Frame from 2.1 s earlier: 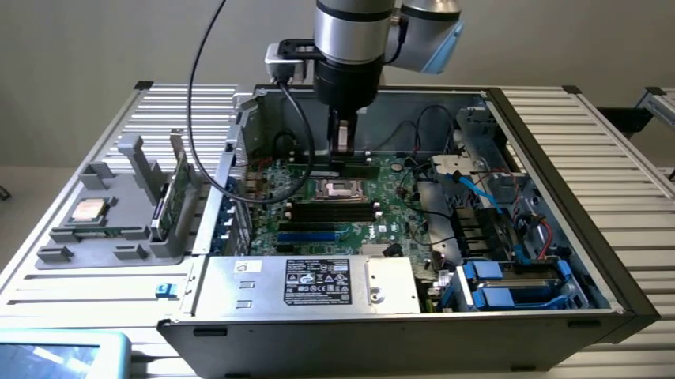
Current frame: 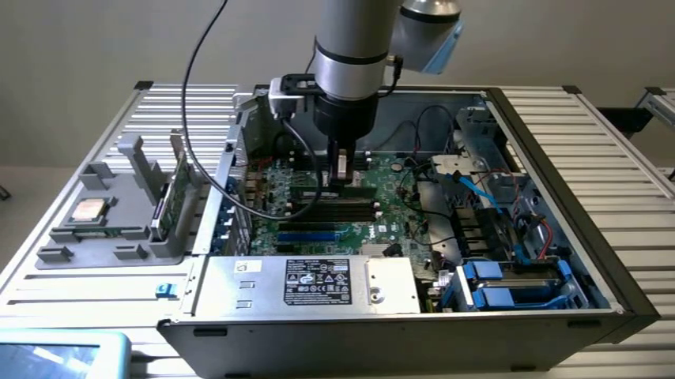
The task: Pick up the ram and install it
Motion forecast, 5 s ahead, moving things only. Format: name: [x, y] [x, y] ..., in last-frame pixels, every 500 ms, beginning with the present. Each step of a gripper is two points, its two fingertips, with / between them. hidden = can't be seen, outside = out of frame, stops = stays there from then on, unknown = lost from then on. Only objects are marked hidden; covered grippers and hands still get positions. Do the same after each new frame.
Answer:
gripper: [336, 187]/[336, 188] [335, 192]/[335, 192] [335, 196]/[335, 196] [335, 197]/[335, 198] [335, 198]/[335, 198] [335, 200]/[335, 200] stops

